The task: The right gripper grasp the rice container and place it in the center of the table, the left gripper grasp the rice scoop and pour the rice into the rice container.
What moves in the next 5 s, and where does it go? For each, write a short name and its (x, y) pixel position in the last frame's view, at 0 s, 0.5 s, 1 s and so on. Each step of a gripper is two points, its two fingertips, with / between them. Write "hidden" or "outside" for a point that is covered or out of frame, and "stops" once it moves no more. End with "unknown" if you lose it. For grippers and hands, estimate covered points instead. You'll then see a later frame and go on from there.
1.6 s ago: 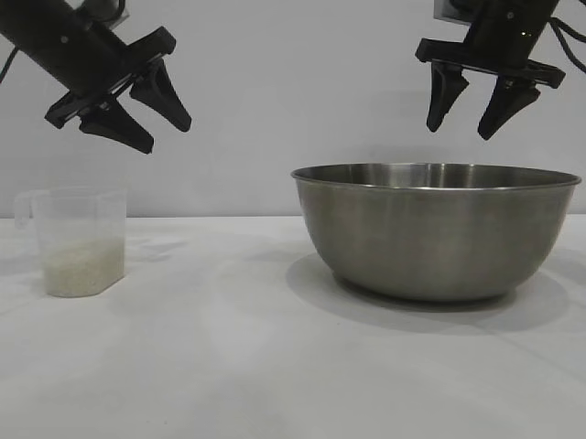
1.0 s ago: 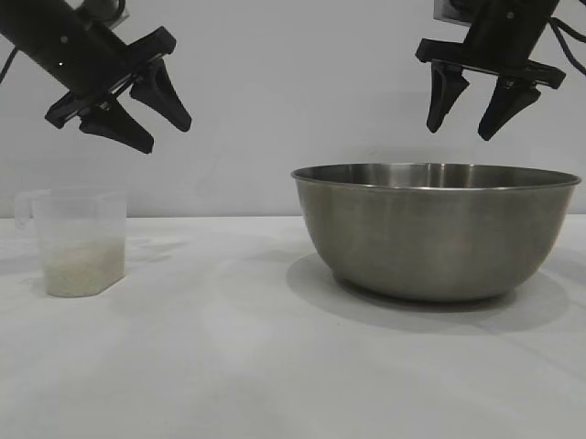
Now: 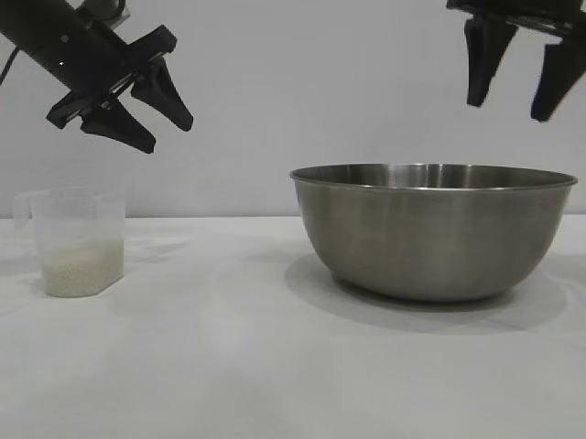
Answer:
stainless steel bowl: (435, 230) (403, 232) (370, 233) (343, 236) (324, 239) stops
left gripper: (151, 148)/(189, 126) (151, 148)/(189, 126) (151, 148)/(189, 126) (152, 148)/(190, 126) (154, 148)/(191, 125) (154, 148)/(191, 125) (153, 148)/(191, 125) (152, 148)/(190, 126) (151, 148)/(189, 126) (122, 122)/(160, 100) (60, 67)/(99, 41)
right gripper: (474, 104)/(540, 119) (475, 150)/(519, 160) (476, 196)/(498, 201) (440, 187)/(488, 194) (426, 150)/(502, 155) (489, 95)/(560, 90) outside outside outside outside outside

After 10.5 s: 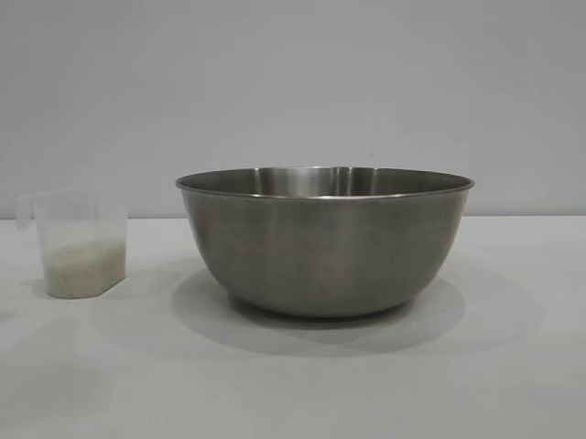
clear plastic measuring cup: (78, 241) (78, 241) (78, 241) (80, 241) (90, 241) (101, 239) (117, 215) (171, 132) (236, 81) (285, 87) (289, 94)
left gripper: outside outside outside (34, 214)/(42, 190) (70, 214)/(71, 205) (89, 206)/(91, 200) (105, 184)/(107, 180) (160, 102)/(156, 93) (230, 34)/(220, 19) (289, 28)/(301, 15) (296, 42)/(316, 31)

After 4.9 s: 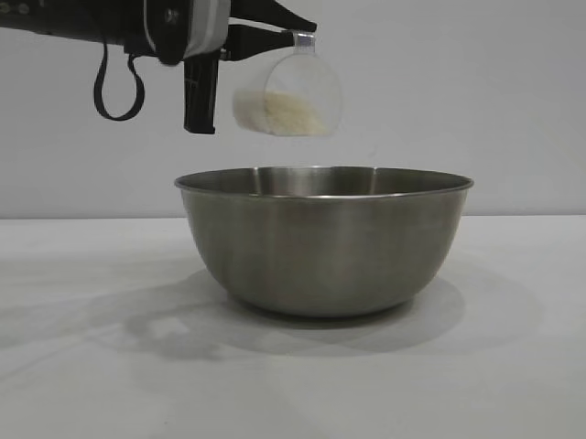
clear plastic measuring cup: (290, 91) (282, 105) (276, 104) (275, 99) (258, 92) (220, 82) (183, 72) (153, 120) (125, 172) (96, 225) (94, 232)
left gripper: (296, 39)/(316, 27) (299, 56)/(315, 44) (306, 60)/(315, 46) (310, 59)/(318, 45) (288, 56)/(296, 43) (237, 57)/(242, 47) (186, 58)/(189, 52) (155, 104)/(158, 98) (126, 154)/(128, 149) (96, 204)/(98, 199) (63, 219)/(67, 202)

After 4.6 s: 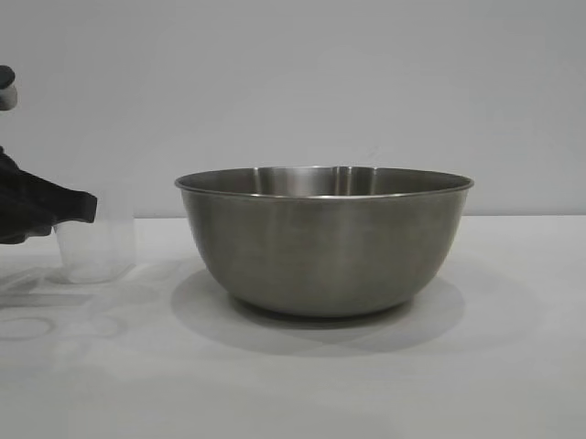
left gripper: (92, 210)/(94, 205) (59, 220)/(64, 201) (32, 213)/(38, 189) (27, 191)/(33, 178) (28, 197)/(38, 181) (33, 146)/(45, 131) outside outside outside outside outside

